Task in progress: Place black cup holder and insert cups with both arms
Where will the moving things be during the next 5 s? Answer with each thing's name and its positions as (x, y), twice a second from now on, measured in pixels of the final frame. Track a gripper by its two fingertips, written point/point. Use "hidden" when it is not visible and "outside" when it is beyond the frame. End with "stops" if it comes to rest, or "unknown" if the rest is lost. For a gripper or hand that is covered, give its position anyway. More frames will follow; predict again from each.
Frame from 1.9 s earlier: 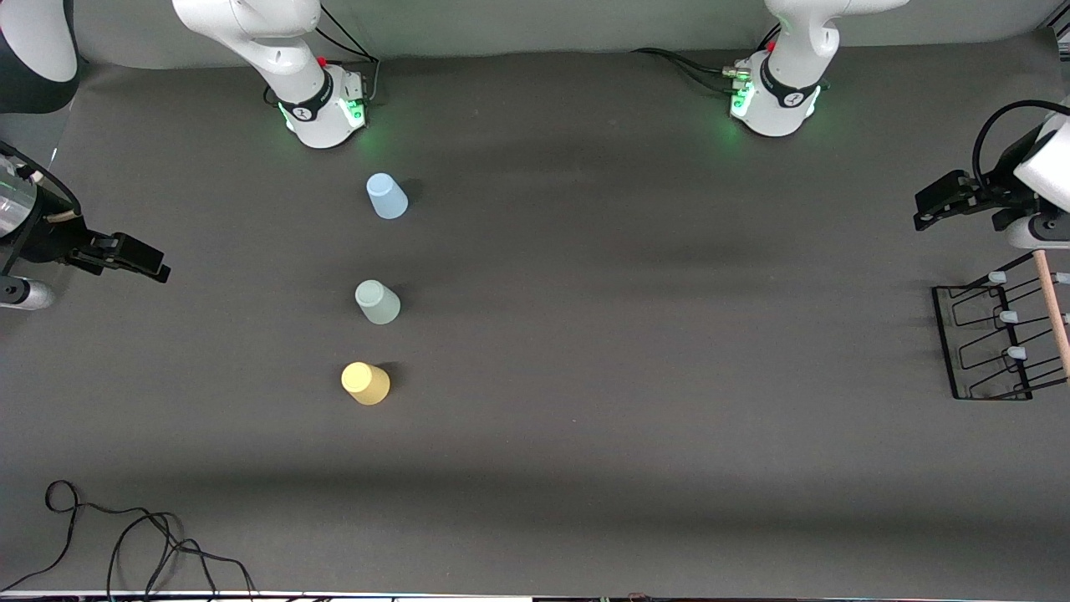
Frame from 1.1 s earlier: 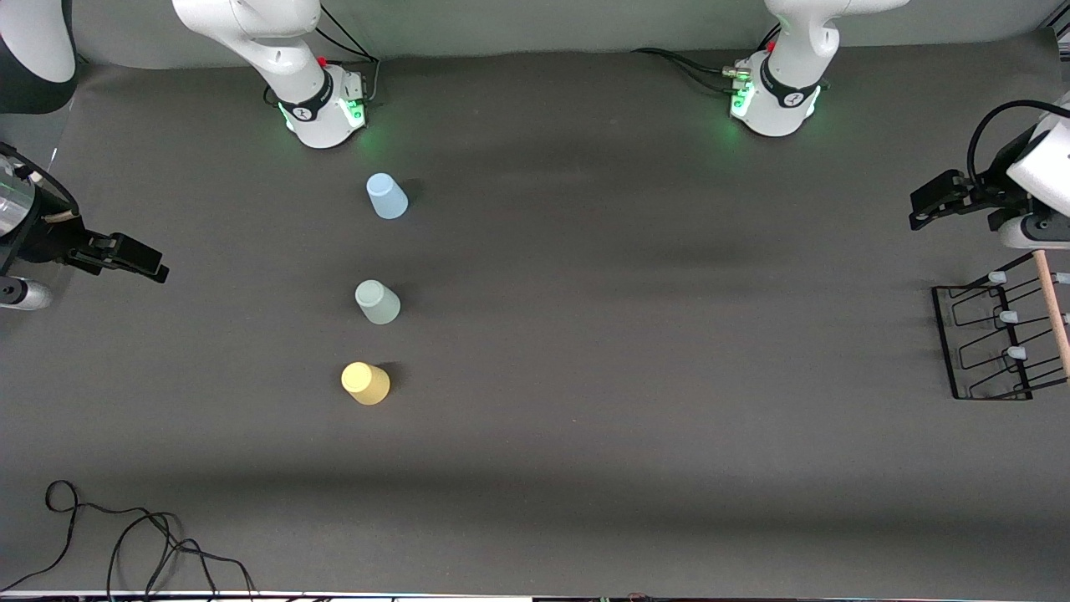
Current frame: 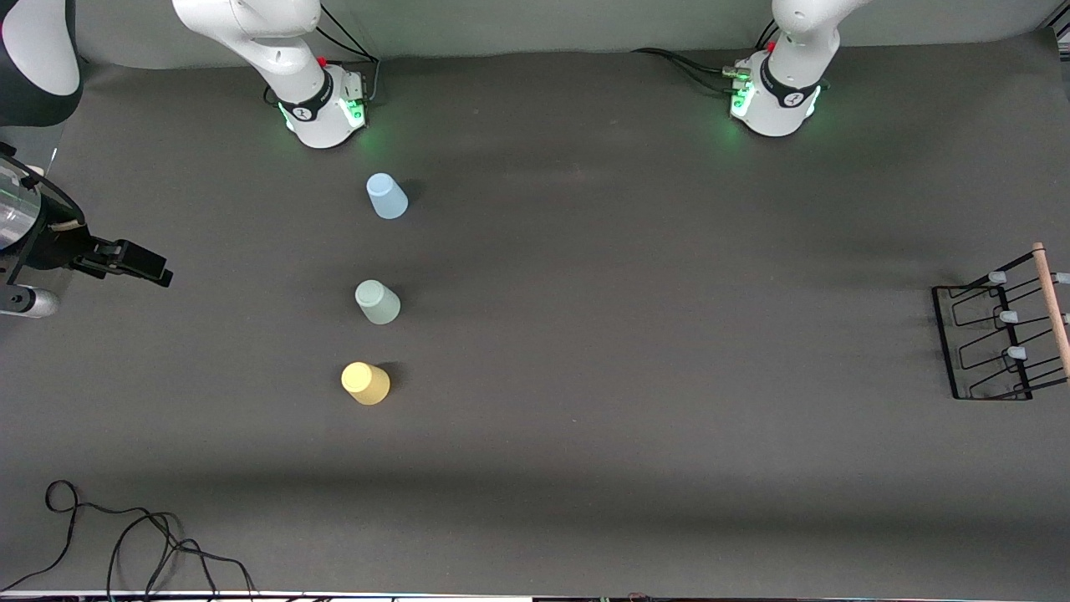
black wire cup holder with wooden handle: (1013, 329) (1013, 329) (1013, 329) (1013, 329) (1013, 329) (1016, 330) (1037, 332) (1011, 337) (833, 338) (647, 317) (572, 316)
robot's left gripper: outside outside (1059, 277)/outside (1034, 289)/outside (1025, 303)/outside (1044, 307)/(1056, 308) (1065, 307)/outside (1050, 313)/(1061, 314) (847, 321)/(858, 320) (627, 285)/(637, 283) (517, 269)/(526, 267)

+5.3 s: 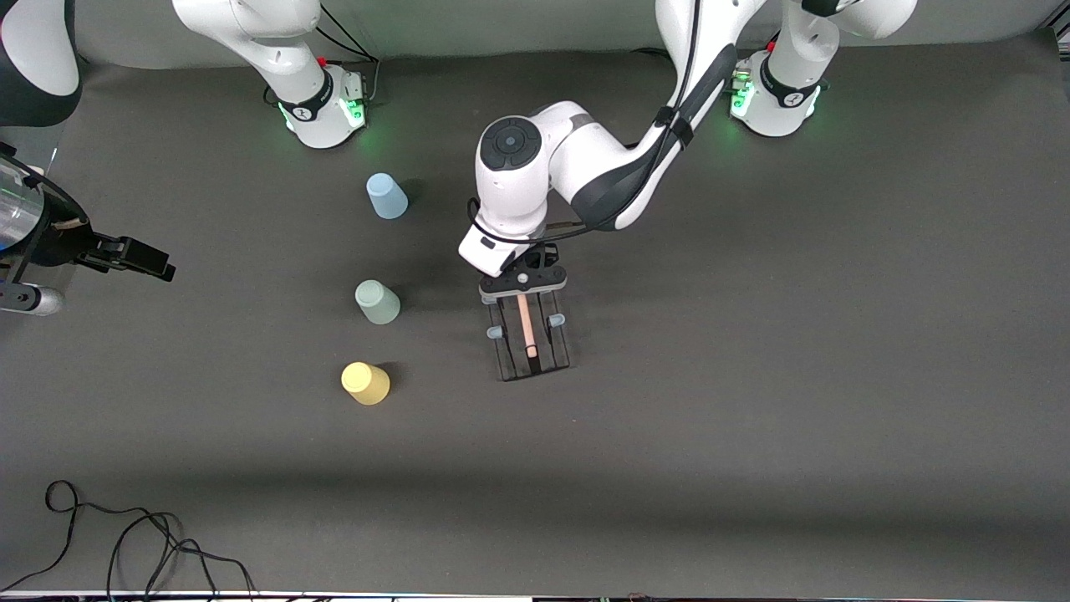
pale green cup: (378, 301) (378, 301) (378, 301) (378, 301) (378, 301) (373, 303) (358, 291) (399, 284) (441, 278) (475, 274) (476, 283)
robot's left gripper: (512, 282)/(520, 281) (515, 290)/(523, 289) (513, 290)/(522, 290) (495, 296)/(528, 293) (553, 306)/(609, 303) (712, 292)/(780, 292) (850, 269)/(921, 271) (907, 259)/(977, 257) (915, 253)/(988, 251) (914, 251)/(987, 249) (904, 255)/(976, 254)
robot's right gripper: (112, 267)/(170, 275) (183, 273)/(240, 280) (286, 286)/(335, 292) (329, 290)/(372, 295) (347, 299)/(388, 303) (355, 301)/(383, 304) (340, 284)/(371, 290) (386, 264)/(418, 274) (446, 260)/(478, 273) (461, 264)/(492, 276) (454, 266)/(497, 283)

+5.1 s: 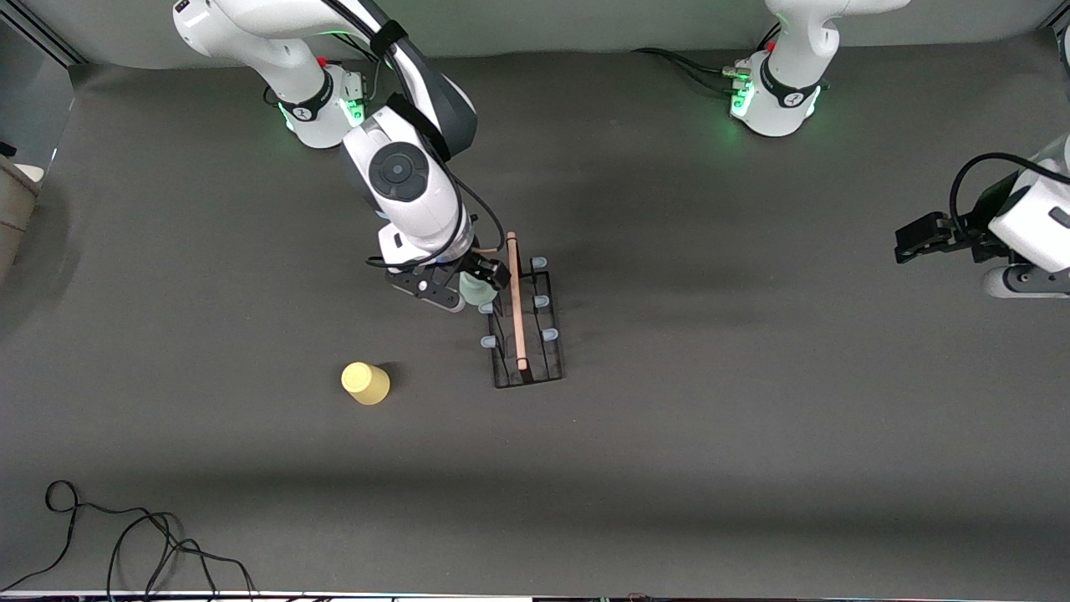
yellow cup: (366, 383) (366, 383) (366, 383) (378, 377) (411, 358) (445, 340) (472, 335) (489, 347) stops
robot's right gripper: (452, 269)/(495, 286) (366, 318)/(414, 327) (318, 372)/(364, 377) (342, 380)/(386, 384) (349, 384)/(380, 387) (382, 344)/(416, 352) (459, 321)/(492, 333) (471, 339)/(504, 351) (450, 342)/(496, 359) (305, 304)/(359, 318) (152, 269)/(210, 279)

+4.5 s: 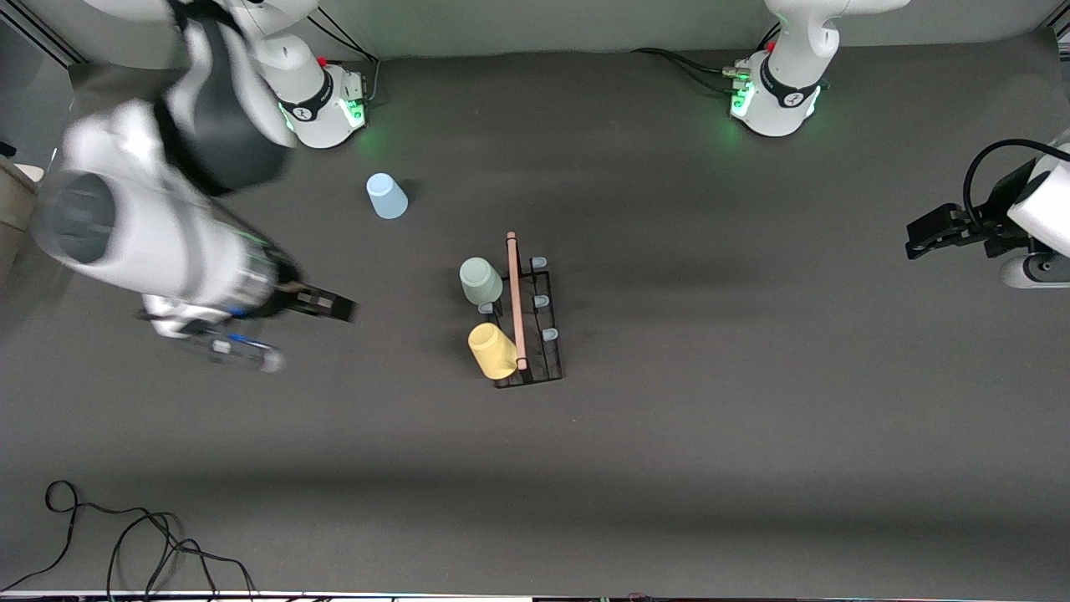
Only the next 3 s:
robot's right gripper: (292, 299)/(346, 313) (141, 268)/(200, 278) (80, 259)/(139, 269) (85, 261)/(143, 270) (82, 263)/(139, 273) (67, 256)/(123, 265) (68, 248)/(127, 256)

